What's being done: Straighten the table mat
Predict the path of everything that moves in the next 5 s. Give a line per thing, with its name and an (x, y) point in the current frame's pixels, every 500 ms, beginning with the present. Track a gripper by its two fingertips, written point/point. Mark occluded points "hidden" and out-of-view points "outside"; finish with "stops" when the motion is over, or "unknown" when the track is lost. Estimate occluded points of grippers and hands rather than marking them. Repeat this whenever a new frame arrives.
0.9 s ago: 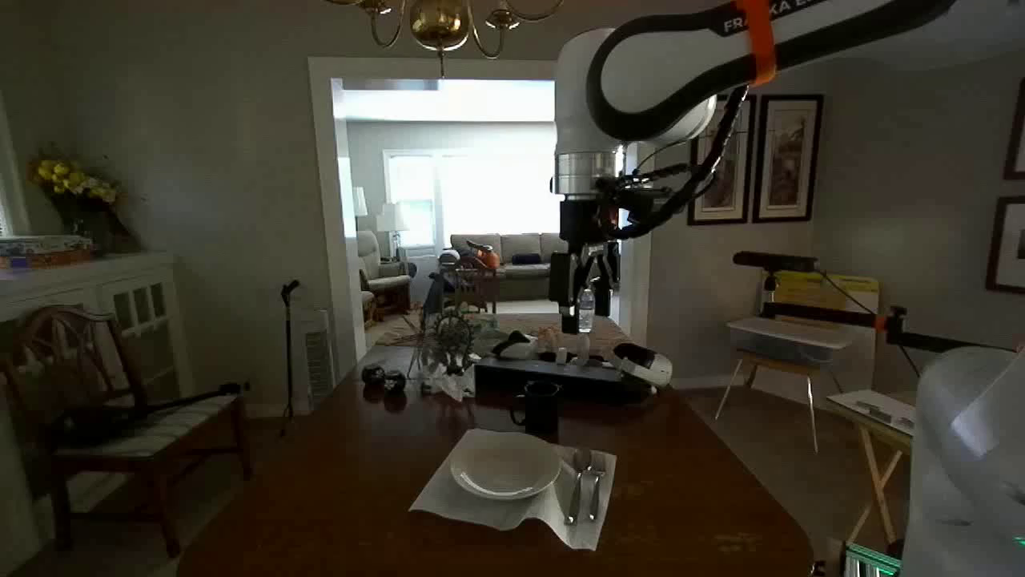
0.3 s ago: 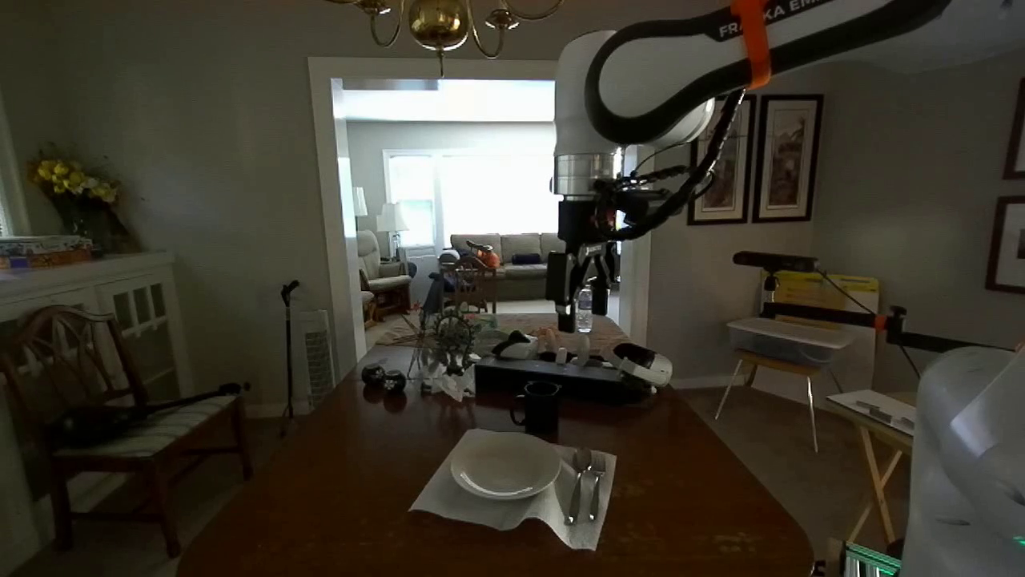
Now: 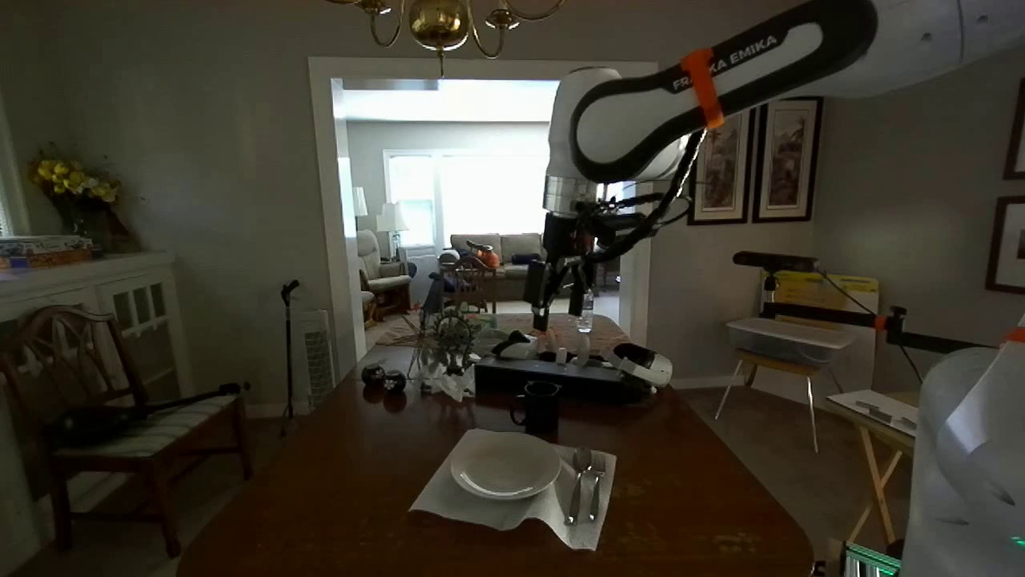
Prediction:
gripper: (576, 315)/(544, 329) (536, 340)/(511, 357) (512, 362)/(491, 381) (509, 363)/(489, 382) (505, 383)/(483, 401) (489, 412)/(478, 421) (487, 429)/(487, 429) (494, 440)/(494, 440) (494, 441)/(494, 442) (490, 440)/(490, 440) (483, 441)/(483, 442)

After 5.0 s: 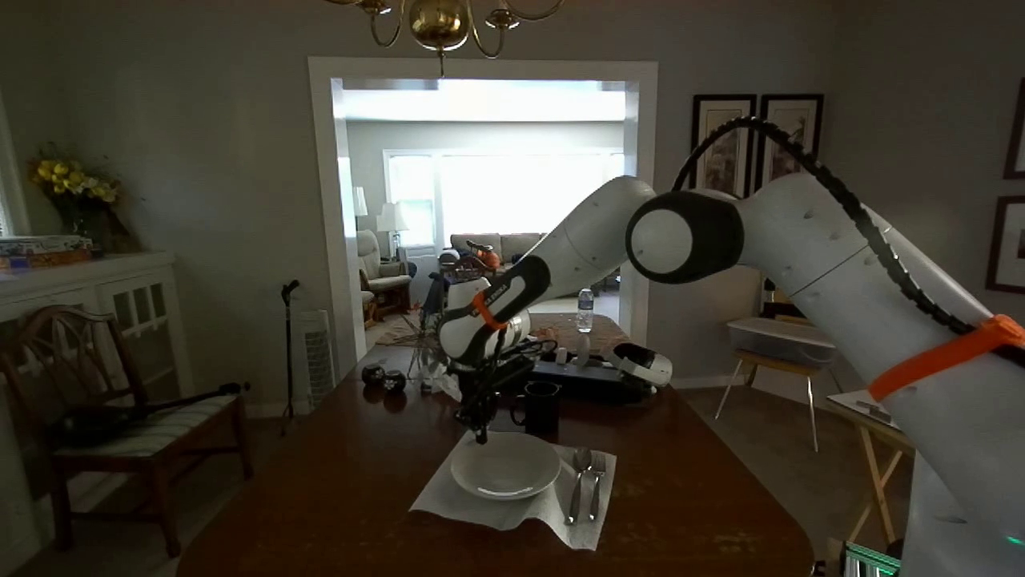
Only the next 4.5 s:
metal spoon: (578, 482) (577, 481) (574, 479) (572, 476) (569, 473) (566, 471) stops
metal fork: (596, 484) (594, 483) (593, 480) (590, 477) (586, 474) (583, 470) stops
gripper: (483, 441)/(483, 442) (481, 442)/(480, 442) (473, 444)/(473, 444) (464, 448)/(464, 448) (458, 452)/(458, 452) (452, 456)/(452, 456) (447, 459)/(447, 459) (448, 432)/(447, 432) (493, 386)/(473, 398) (526, 361)/(486, 377)

